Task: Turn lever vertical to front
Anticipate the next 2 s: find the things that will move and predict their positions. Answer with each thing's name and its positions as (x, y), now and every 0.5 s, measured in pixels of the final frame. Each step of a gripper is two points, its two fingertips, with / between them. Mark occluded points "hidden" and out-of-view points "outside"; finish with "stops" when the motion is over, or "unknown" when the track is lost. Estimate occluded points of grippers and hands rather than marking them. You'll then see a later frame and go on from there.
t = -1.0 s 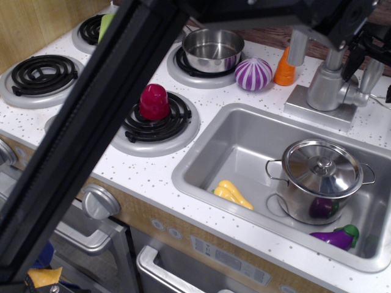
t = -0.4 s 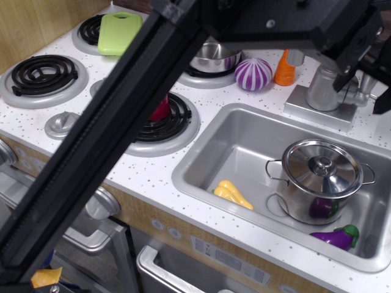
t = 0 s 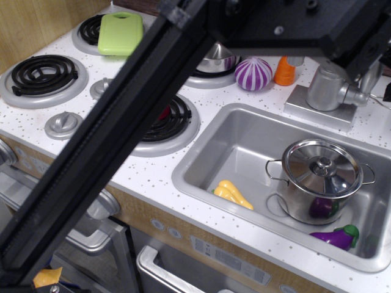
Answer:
silver faucet lever: (368, 81) (368, 81) (368, 81) (368, 84) (363, 95)
black robot gripper: (347, 79)/(385, 101) (350, 77)/(383, 95) (353, 75)/(382, 90) (352, 82)/(377, 94) (348, 103)/(372, 111)

